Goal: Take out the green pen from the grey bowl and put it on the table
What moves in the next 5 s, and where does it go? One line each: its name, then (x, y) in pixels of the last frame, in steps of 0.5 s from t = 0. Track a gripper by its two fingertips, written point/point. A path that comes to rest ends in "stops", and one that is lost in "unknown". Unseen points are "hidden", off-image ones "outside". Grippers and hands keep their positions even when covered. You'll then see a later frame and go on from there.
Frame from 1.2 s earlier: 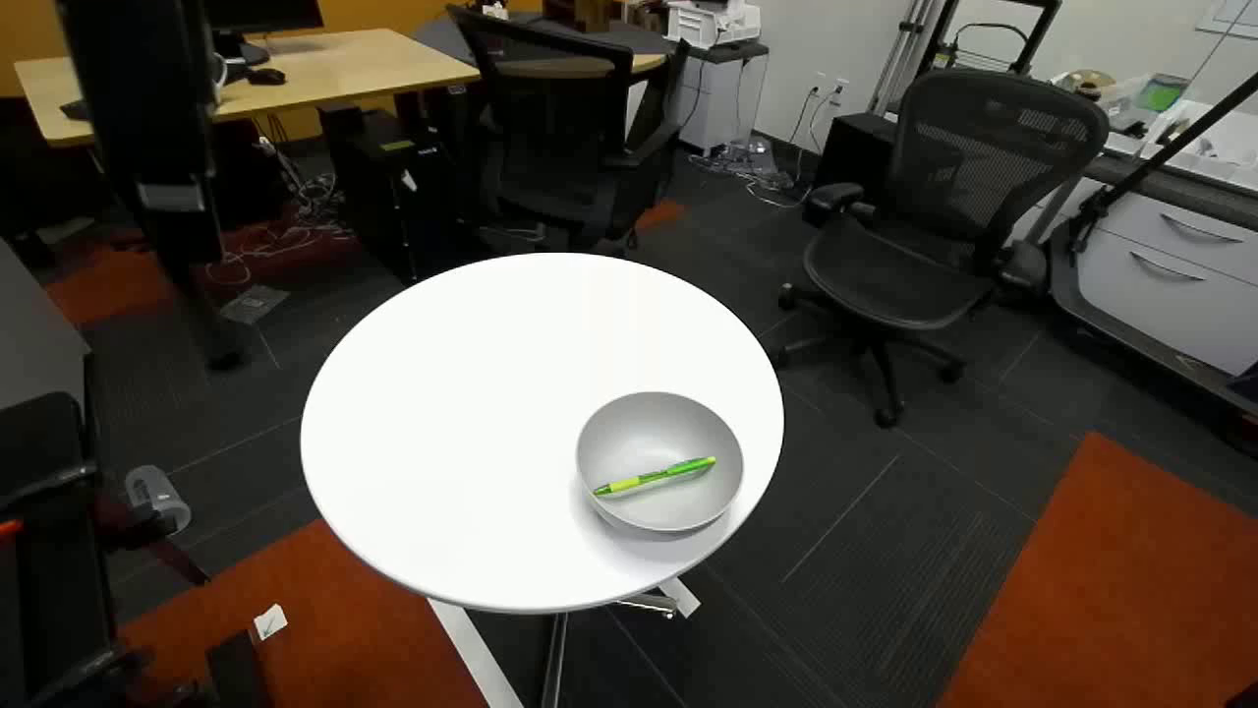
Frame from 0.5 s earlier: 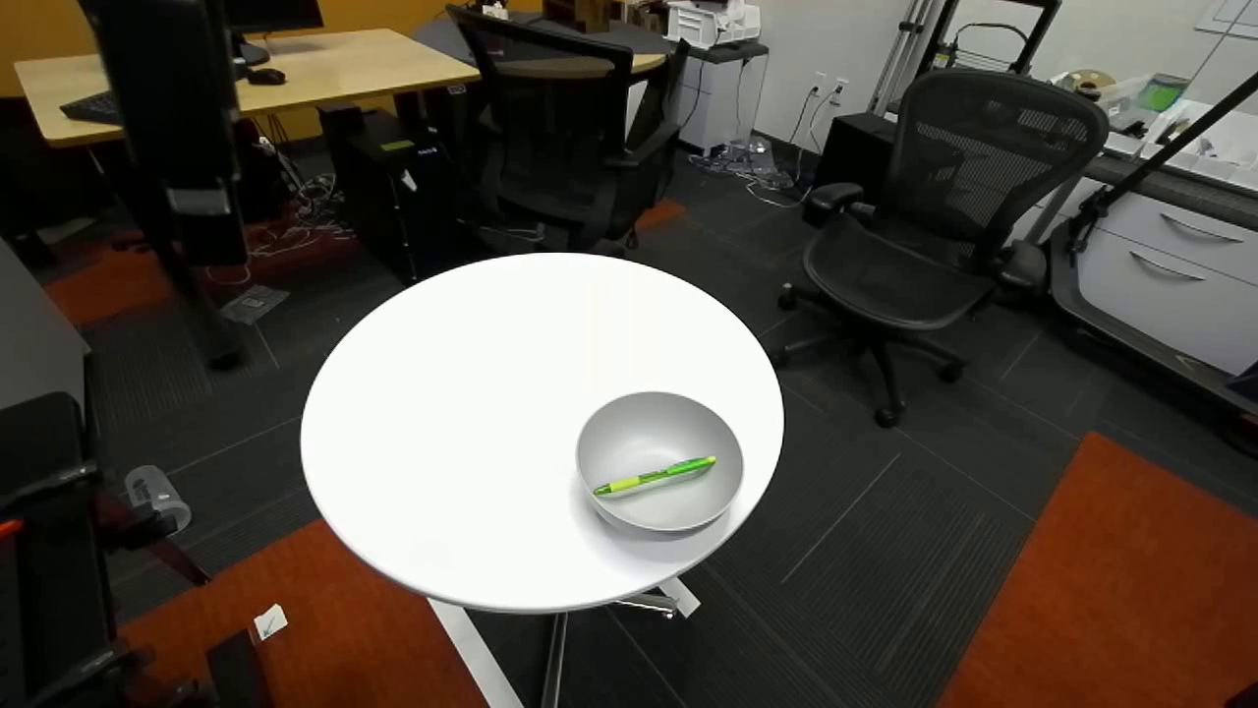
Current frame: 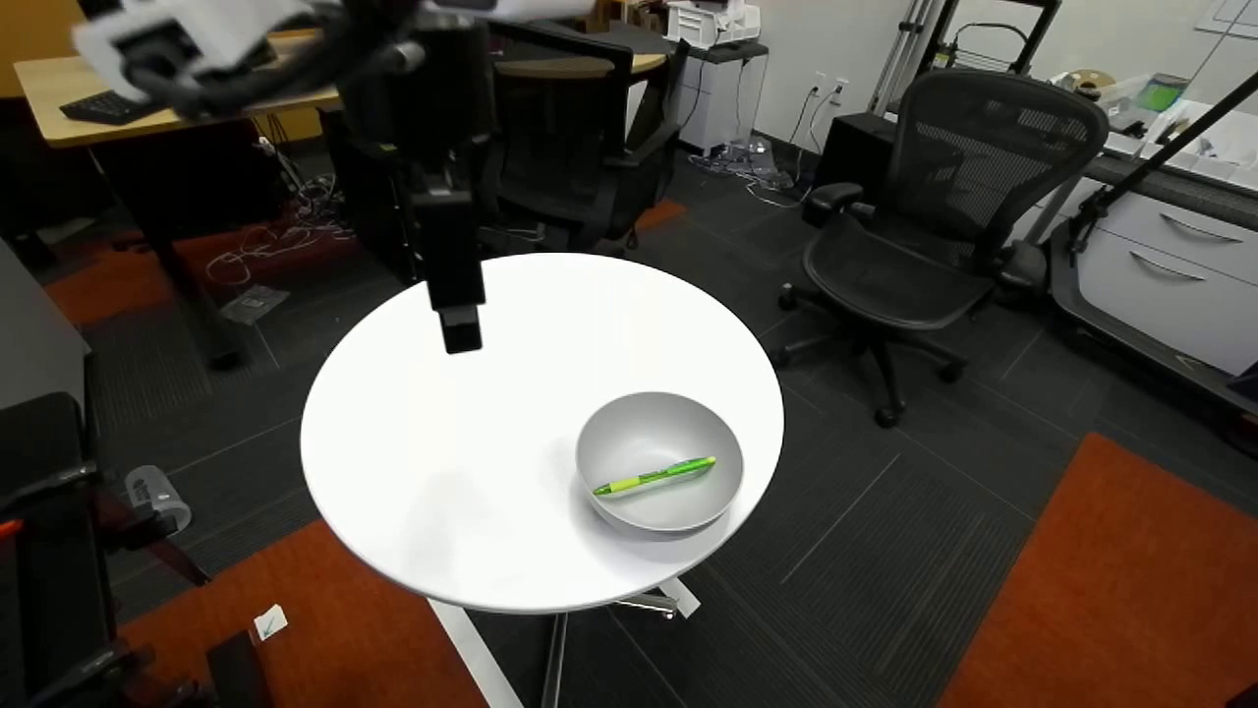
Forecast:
green pen: (655, 476) (655, 476) (655, 476) (655, 476) (655, 475) (655, 473) (656, 471) (665, 455) (689, 386) (665, 318) (582, 288)
gripper: (468, 342)/(450, 276) (595, 417)/(575, 348) (656, 433)/(633, 367) (677, 458)/(653, 394) (680, 481)/(657, 419) (679, 499)/(657, 440) (678, 486)/(669, 461) (685, 466)/(681, 457) (726, 392)/(720, 383) (700, 284)/(693, 278) (597, 249)/(590, 244)

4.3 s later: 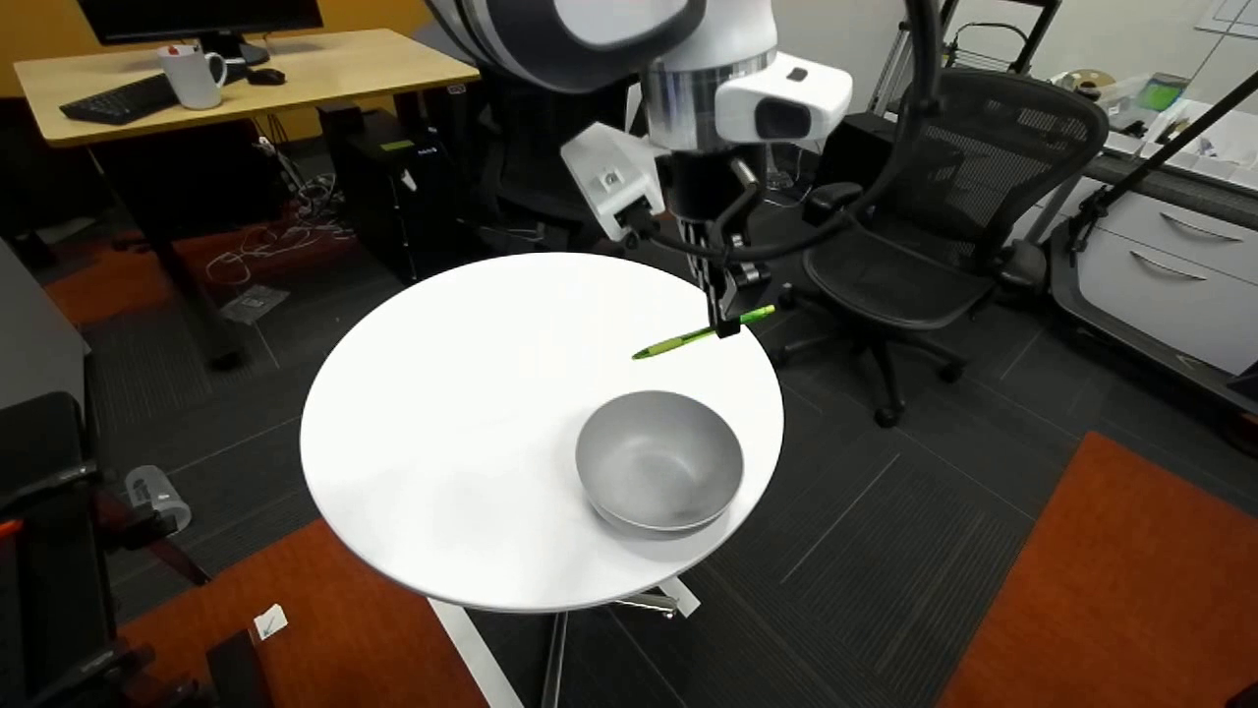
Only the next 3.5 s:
green pen: (704, 332) (621, 302) (538, 272) (496, 294) (501, 337) (504, 350) stops
gripper: (729, 331)/(723, 323) (646, 256)/(640, 251) (547, 249)/(541, 245) (512, 291)/(508, 286) (521, 335)/(517, 330) (545, 328)/(527, 307) (568, 292)/(540, 260) unknown

